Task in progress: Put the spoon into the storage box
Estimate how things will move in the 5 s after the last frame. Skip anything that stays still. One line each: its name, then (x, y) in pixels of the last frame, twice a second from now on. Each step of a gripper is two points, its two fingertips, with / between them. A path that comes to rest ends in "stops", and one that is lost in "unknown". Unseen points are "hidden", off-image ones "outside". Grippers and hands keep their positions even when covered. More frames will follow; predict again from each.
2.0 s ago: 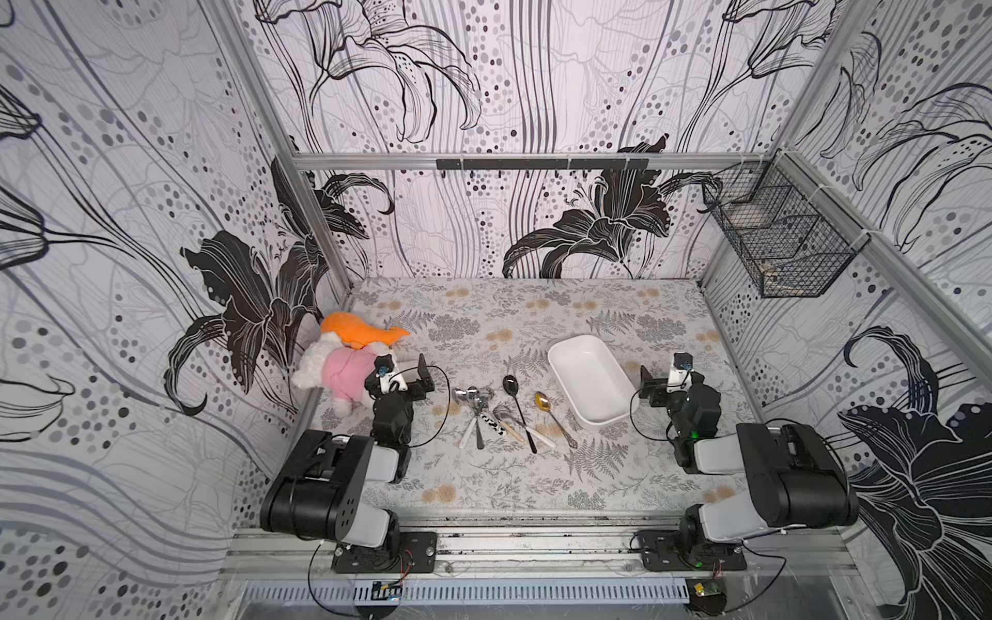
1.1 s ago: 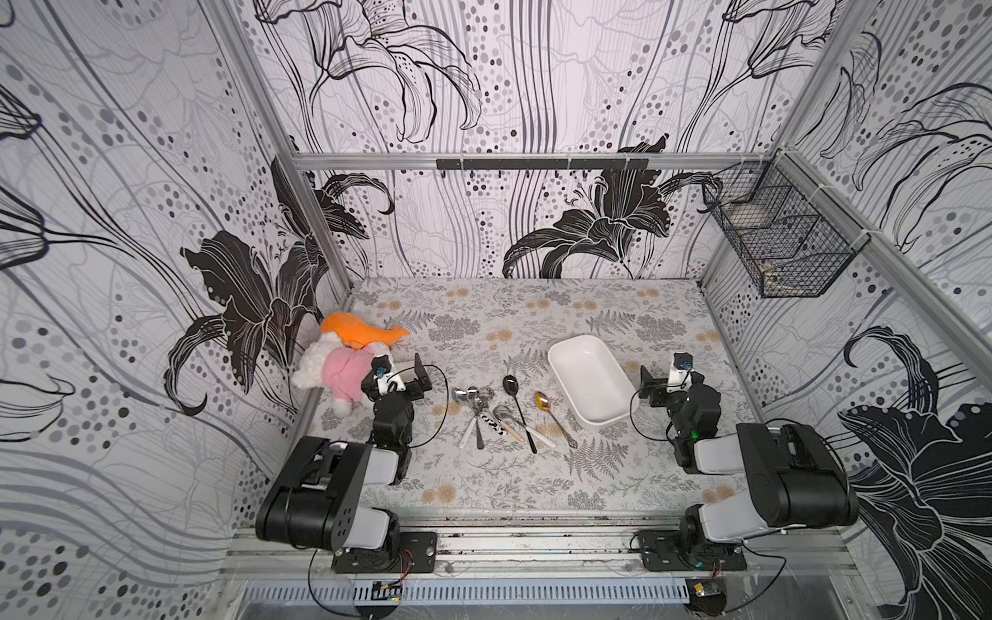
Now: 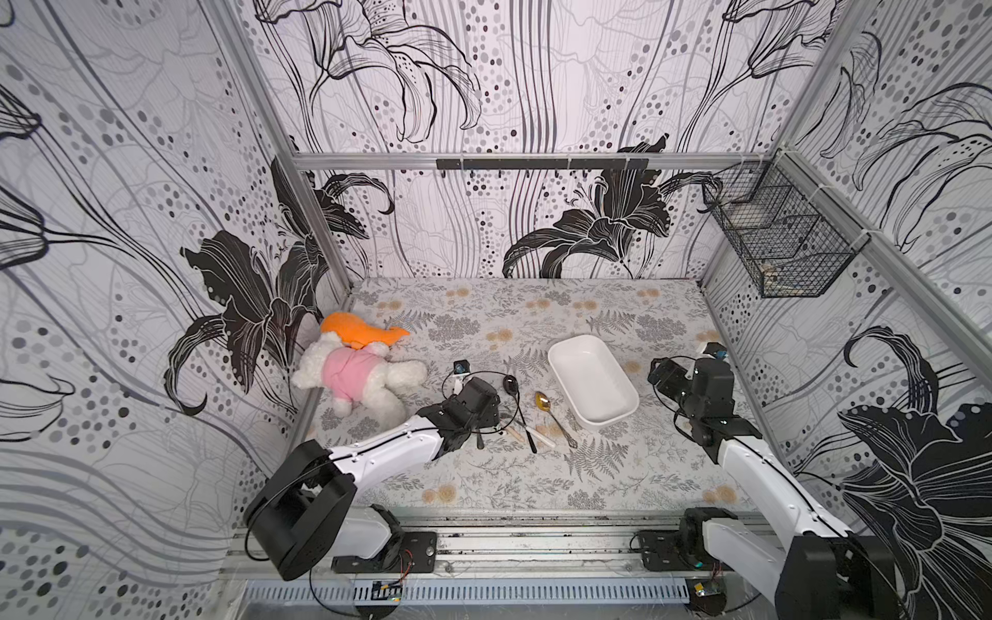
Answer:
white-handled silver spoon: (474, 419) hidden hidden hidden hidden hidden (519, 384) (564, 376) (571, 372) stops
left gripper: (473, 406)/(494, 412) (473, 422)/(491, 428) (472, 424)/(490, 430) (468, 428)/(481, 434) (468, 431)/(477, 434) (470, 431)/(474, 432) (514, 409)/(519, 411) (555, 404)/(558, 408) stops
right gripper: (651, 364)/(670, 372) (645, 367)/(663, 375) (644, 368)/(662, 376) (643, 369)/(662, 377) (642, 370)/(660, 378) (642, 372)/(660, 380) (612, 369)/(628, 370) (566, 386)/(582, 373) (560, 390)/(573, 380) stops

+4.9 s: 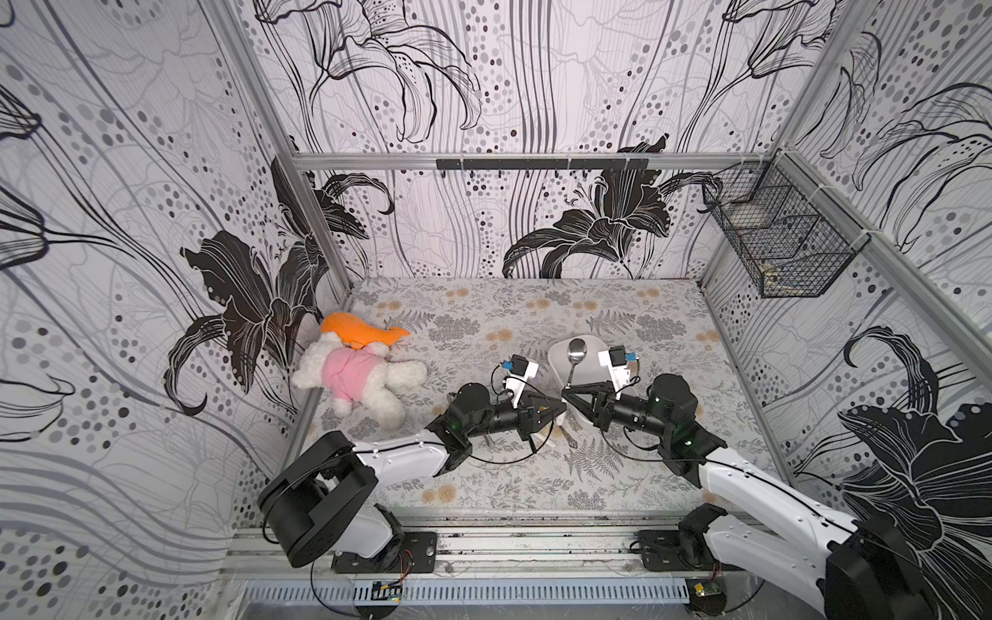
white-handled silver spoon: (570, 372) (573, 361) hidden (601, 378) stops
white-handled silver spoon: (525, 428) (525, 428) (525, 428) (525, 428) (525, 428) (525, 428) (525, 428) (525, 428) hidden hidden (485, 439)
spoon with pale wooden handle: (507, 425) (507, 425) (507, 425) (507, 425) (507, 425) (507, 425) (507, 425) (507, 425) hidden (496, 428) (477, 432)
left gripper: (561, 400)/(564, 411) (544, 386)/(558, 398) (484, 380)/(504, 380) (479, 383)/(499, 382) (477, 385)/(498, 384) (477, 388)/(497, 386) (479, 392)/(499, 391) (501, 405)/(521, 406) (529, 427)/(547, 430) (521, 444)/(538, 449) (490, 458)/(506, 461)
right gripper: (563, 392)/(566, 388) (566, 375)/(569, 372) (589, 369)/(595, 367) (587, 381)/(593, 378) (583, 390)/(596, 384) (584, 388)/(601, 381) (587, 382)/(605, 376) (587, 374)/(606, 369) (589, 378)/(607, 374) stops

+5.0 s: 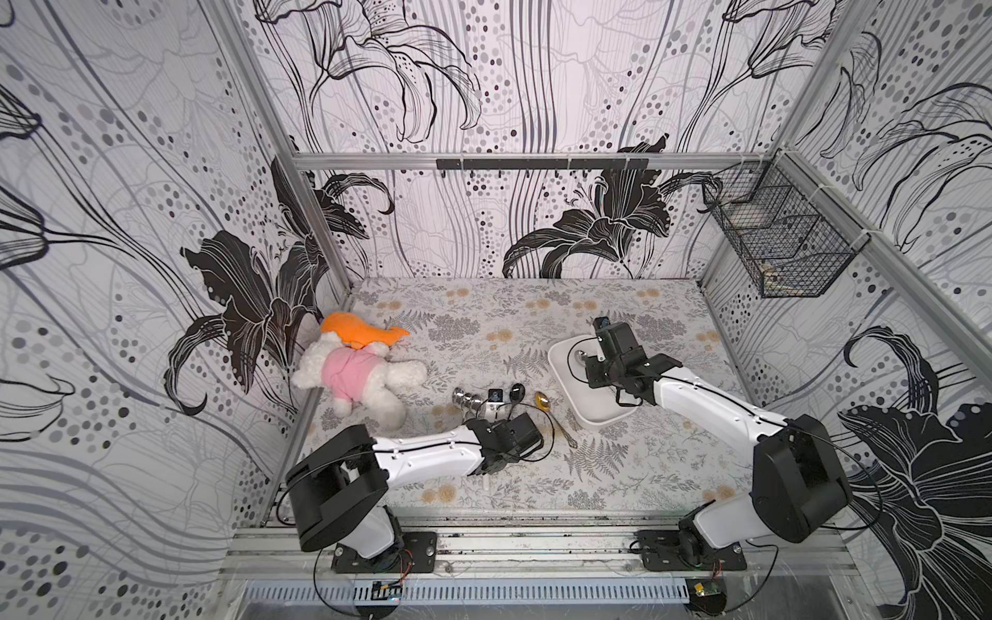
white-handled silver spoon: (485, 439) (483, 437) (481, 436) (481, 436) (479, 436) (518, 387) (546, 369) (565, 369) (567, 369) (568, 362) (582, 367)
left gripper: (488, 459)/(504, 462) (481, 466)/(498, 469) (477, 470)/(492, 473) (480, 470)/(487, 471) (482, 467)/(488, 469) (515, 414)/(521, 415) (537, 392)/(542, 395) (553, 389)/(556, 394) (554, 388)/(558, 398) (543, 377)/(552, 386) (495, 373)/(512, 375)
right gripper: (589, 381)/(608, 377) (589, 382)/(608, 378) (589, 383)/(608, 378) (589, 383)/(608, 378) (592, 379)/(610, 374) (585, 364)/(603, 359) (572, 366)/(588, 359) (557, 378)/(570, 368) (555, 381)/(562, 375) (557, 368)/(562, 364) (576, 372)/(581, 369)

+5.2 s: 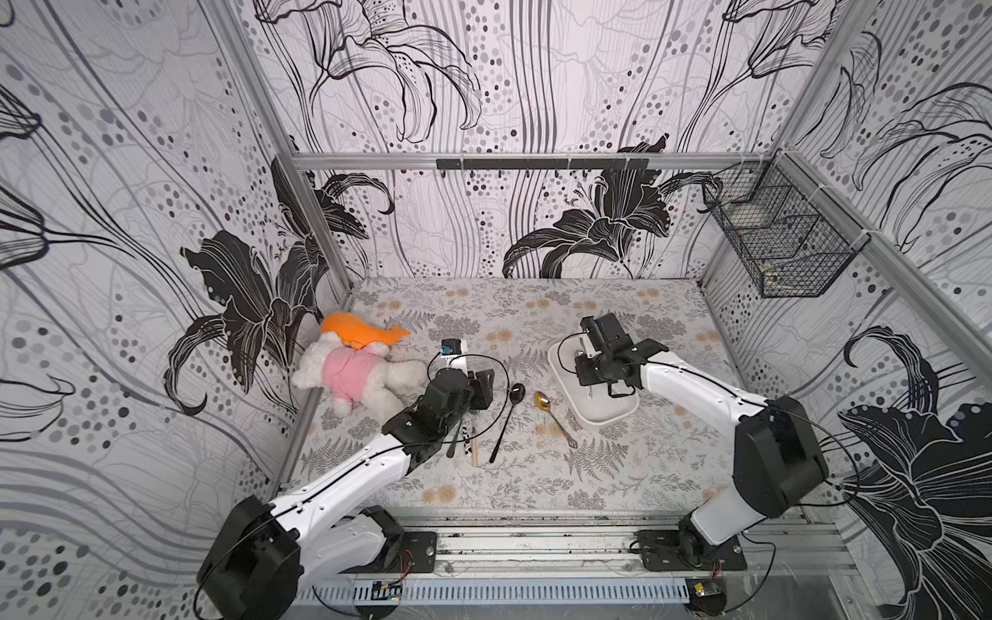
left gripper: (474, 374)/(494, 372) (469, 376)/(489, 376) (468, 377)/(488, 377) (468, 377)/(488, 377) (471, 382)/(491, 382) (487, 406)/(506, 409) (476, 428)/(495, 432) (472, 447)/(488, 451) (470, 455)/(481, 458) (473, 452)/(479, 453) (471, 441)/(478, 442)

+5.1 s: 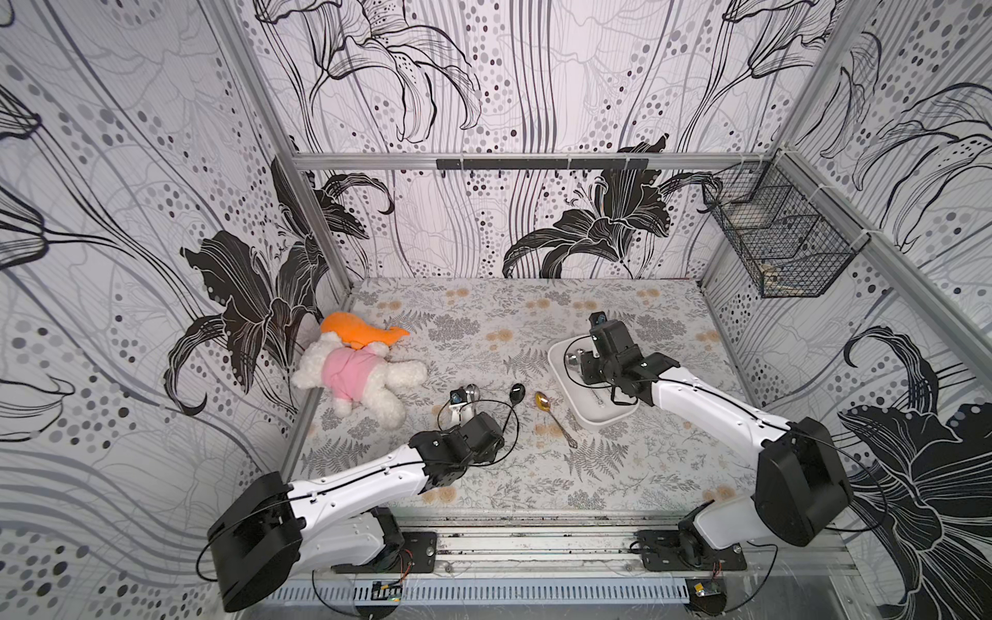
spoon with pale wooden handle: (473, 419) (554, 378) hidden hidden (576, 383) (575, 385) (573, 386) (573, 386) (573, 386) (573, 386) hidden
left gripper: (471, 439)/(477, 440) (552, 397)/(558, 398) (595, 389)/(601, 391) (589, 396)/(595, 397) (580, 400)/(588, 399) (578, 401)/(591, 397) (572, 392)/(587, 387) (521, 376)/(538, 372) (462, 406)/(478, 414) (454, 431)/(469, 439) (455, 442)/(470, 450)
right gripper: (583, 378)/(600, 374) (614, 372)/(630, 368) (634, 369)/(650, 366) (635, 369)/(650, 366) (632, 369)/(648, 366) (632, 369)/(648, 366) (630, 368)/(646, 365) (602, 370)/(619, 367) (513, 410)/(529, 404) (518, 412)/(534, 406) (539, 403)/(555, 397)

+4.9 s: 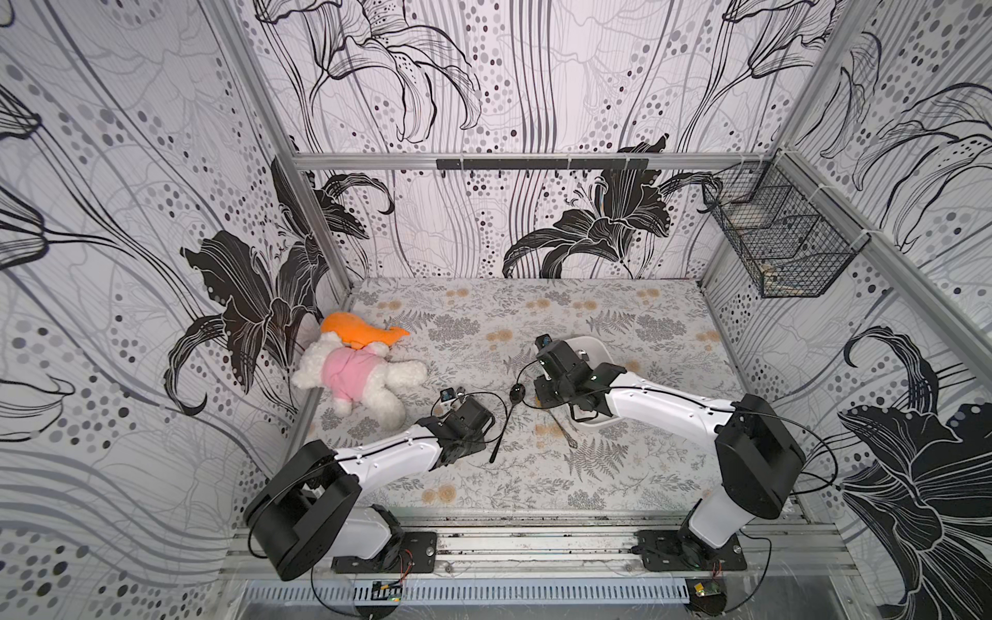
gold spoon: (555, 419) (555, 419) (555, 419) (554, 419) (552, 408) (563, 380) (581, 372) (579, 380) stops
left gripper: (453, 442)/(468, 450) (463, 443)/(476, 450) (463, 437)/(478, 444) (463, 425)/(478, 433) (461, 423)/(477, 430) (460, 422)/(475, 429) (460, 422)/(476, 430) (462, 423)/(477, 431) (466, 426)/(482, 434) stops
right gripper: (539, 403)/(555, 397) (539, 405)/(555, 398) (549, 426)/(565, 420) (552, 430)/(565, 425) (551, 415)/(558, 412) (561, 386)/(567, 383) (579, 376)/(585, 375) (577, 384)/(586, 382) (576, 380)/(590, 376) (579, 374)/(595, 369) (581, 375)/(596, 370)

